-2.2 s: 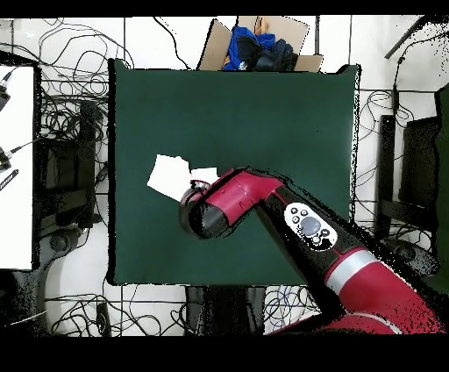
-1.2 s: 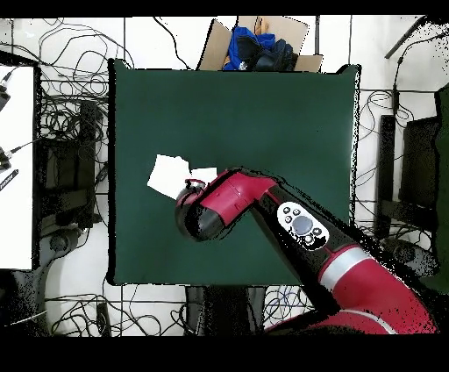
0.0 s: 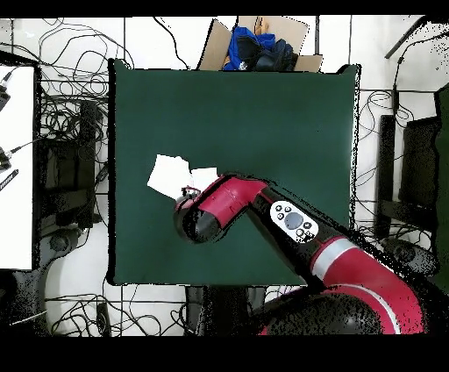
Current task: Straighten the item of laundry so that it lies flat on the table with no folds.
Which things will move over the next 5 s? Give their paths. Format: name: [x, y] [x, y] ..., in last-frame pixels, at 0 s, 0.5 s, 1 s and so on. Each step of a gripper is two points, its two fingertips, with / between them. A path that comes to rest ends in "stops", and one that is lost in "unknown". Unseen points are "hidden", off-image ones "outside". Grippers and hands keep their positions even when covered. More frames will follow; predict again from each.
white cloth: [184, 183] [184, 183] [184, 183] [184, 184] [184, 184] [184, 184] [185, 184] [193, 182] [199, 183] [198, 189] [198, 189]
gripper: [183, 205]/[184, 193] [182, 211]/[184, 199] [181, 212]/[183, 200] [180, 213]/[182, 202] [181, 208]/[182, 202] [182, 203]/[182, 203] [184, 203]/[184, 203] [198, 197]/[198, 197] [207, 189]/[207, 189] [202, 187]/[202, 187] [198, 188]/[198, 188]

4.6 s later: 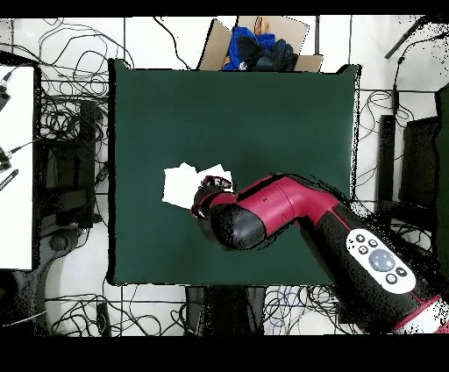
gripper: [201, 187]/[201, 187] [196, 187]/[196, 187] [194, 188]/[194, 188] [221, 194]/[221, 194] [238, 161]/[238, 161] [251, 121]/[251, 121] [267, 119]/[267, 119] [273, 127]/[273, 127] [268, 135]/[268, 135] [254, 158]/[254, 158] [253, 166]/[253, 166]

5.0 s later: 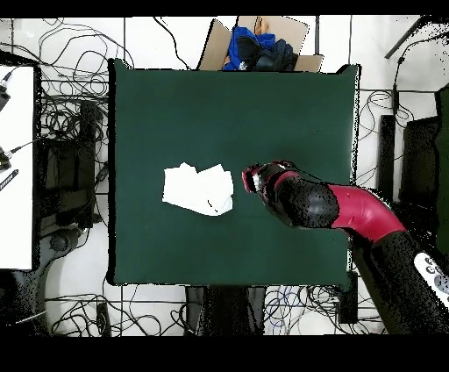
gripper: [253, 166]/[253, 166] [247, 171]/[247, 171] [243, 178]/[243, 178] [238, 182]/[238, 182] [235, 183]/[235, 182] [226, 184]/[237, 178] [223, 183]/[234, 178] [218, 183]/[229, 178] [222, 187]/[233, 181] [230, 187]/[241, 182] [233, 187]/[243, 182]

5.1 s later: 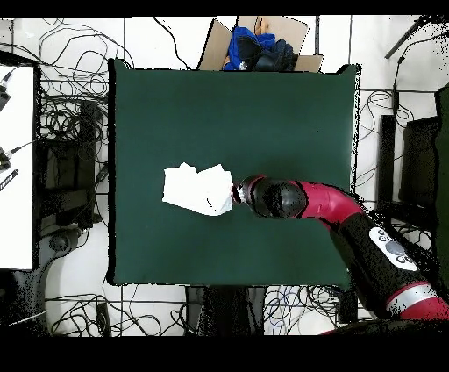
gripper: [232, 188]/[243, 183] [228, 193]/[238, 189] [231, 196]/[241, 191] [229, 191]/[239, 187] [226, 190]/[236, 185] [220, 192]/[230, 187] [214, 196]/[223, 190] [211, 197]/[221, 190] [211, 198]/[220, 191] [211, 197]/[220, 191] [216, 194]/[216, 194]

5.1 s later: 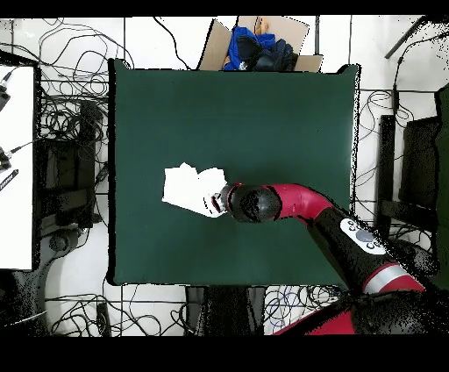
white cloth: [195, 190] [200, 189] [226, 188] [241, 183] [267, 162] [274, 151] [252, 130] [229, 98] [221, 75] [217, 70] [225, 85]
gripper: [216, 194]/[216, 194] [225, 193]/[225, 193] [253, 188]/[253, 188] [264, 177]/[264, 177] [275, 167]/[275, 167] [282, 157]/[282, 157] [255, 136]/[255, 136] [238, 103]/[238, 103] [224, 76]/[224, 76] [223, 74]/[223, 74] [229, 93]/[229, 93]

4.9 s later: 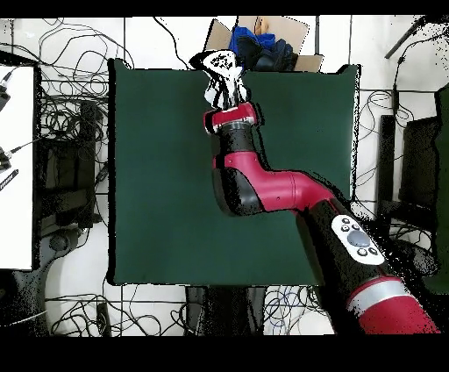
white cloth: [224, 80] [227, 98] [232, 112] [234, 117] [234, 121] [234, 125] [234, 127] [232, 127] [232, 129] [231, 131] [230, 134]
gripper: [229, 87]/[229, 87] [226, 103]/[226, 103] [229, 117]/[229, 117] [230, 133]/[230, 133] [228, 144]/[228, 144] [226, 150]/[226, 150] [227, 154]/[227, 154] [224, 155]/[224, 155] [224, 158]/[224, 158] [223, 160]/[223, 160] [221, 163]/[221, 163]

